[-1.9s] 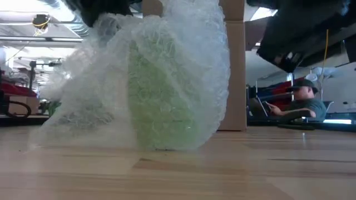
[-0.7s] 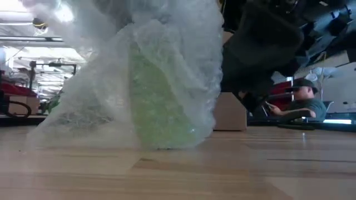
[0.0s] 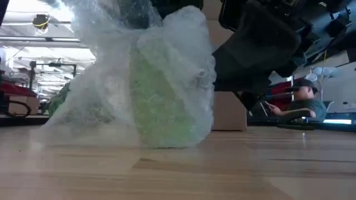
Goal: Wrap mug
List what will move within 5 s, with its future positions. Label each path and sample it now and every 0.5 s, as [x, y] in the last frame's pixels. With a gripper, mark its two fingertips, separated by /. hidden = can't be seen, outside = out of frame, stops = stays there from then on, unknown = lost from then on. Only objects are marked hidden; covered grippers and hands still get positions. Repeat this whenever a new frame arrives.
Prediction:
green mug: [159, 92] [160, 92] [159, 92] [158, 92] [159, 92] [161, 93] [164, 94] [164, 94] [168, 94] [178, 93] [183, 93]
bubble wrap sheet: [135, 80] [140, 79] [142, 78] [143, 77] [148, 77] [155, 77] [157, 83] [156, 85] [160, 86] [169, 84] [175, 81]
left gripper: [138, 30]/[144, 29] [140, 31]/[146, 30] [133, 29]/[138, 28] [125, 27]/[131, 26] [128, 27]/[134, 27] [137, 24]/[143, 24] [158, 30]/[163, 30] [161, 36]/[167, 36] [166, 38]/[172, 38] [170, 36]/[183, 35] [166, 31]/[187, 29]
right gripper: [192, 77]/[197, 86] [204, 57]/[210, 67] [225, 57]/[232, 65] [247, 58]/[254, 64] [252, 59]/[258, 64] [252, 61]/[259, 65] [247, 50]/[252, 52] outside outside outside outside

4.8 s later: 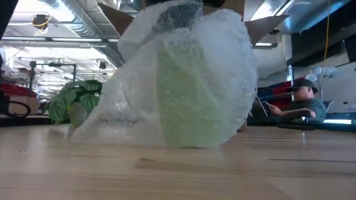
green mug: [183, 93] [183, 93] [183, 93] [183, 93] [183, 93] [183, 93] [186, 94] [188, 91] [178, 79] hidden hidden
bubble wrap sheet: [175, 81] [175, 81] [175, 80] [175, 80] [175, 82] [175, 84] [175, 90] [169, 90] [156, 81] hidden hidden
left gripper: [166, 31]/[187, 29] outside outside outside outside [72, 34]/[69, 32] [68, 31]/[66, 30] [64, 26]/[61, 24] [46, 7]/[44, 5] [41, 5]/[39, 4] [38, 4]/[36, 2]
right gripper: outside outside outside outside outside [205, 13]/[181, 17] [187, 47]/[177, 32] [190, 60]/[186, 48] [179, 46]/[178, 34] outside outside

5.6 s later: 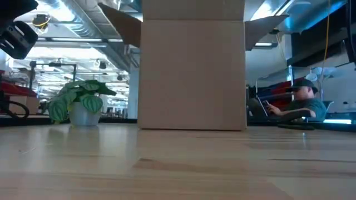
left gripper: [38, 4]/[36, 3] [56, 14]/[54, 12] [81, 28]/[78, 25] [80, 27]/[78, 24] [80, 28]/[78, 25] [79, 32]/[77, 28] [78, 31]/[76, 27] [77, 30]/[75, 27] outside outside outside

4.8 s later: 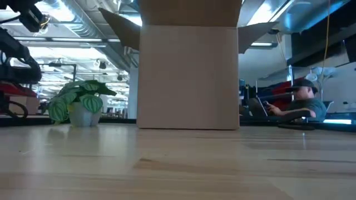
left gripper: outside outside outside outside outside outside [83, 34]/[80, 31] [92, 44]/[90, 41] [99, 54]/[98, 51] [102, 59]/[100, 56] [104, 64]/[102, 61]
right gripper: outside outside outside outside outside outside outside outside [176, 7]/[181, 9] [212, 4]/[216, 6] [248, 2]/[251, 4]

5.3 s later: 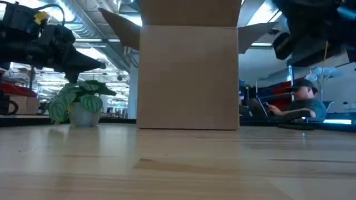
right gripper: [269, 0]/[273, 2] [279, 20]/[282, 19] [288, 34]/[291, 35] [286, 52]/[287, 60] [280, 57]/[283, 59] stops

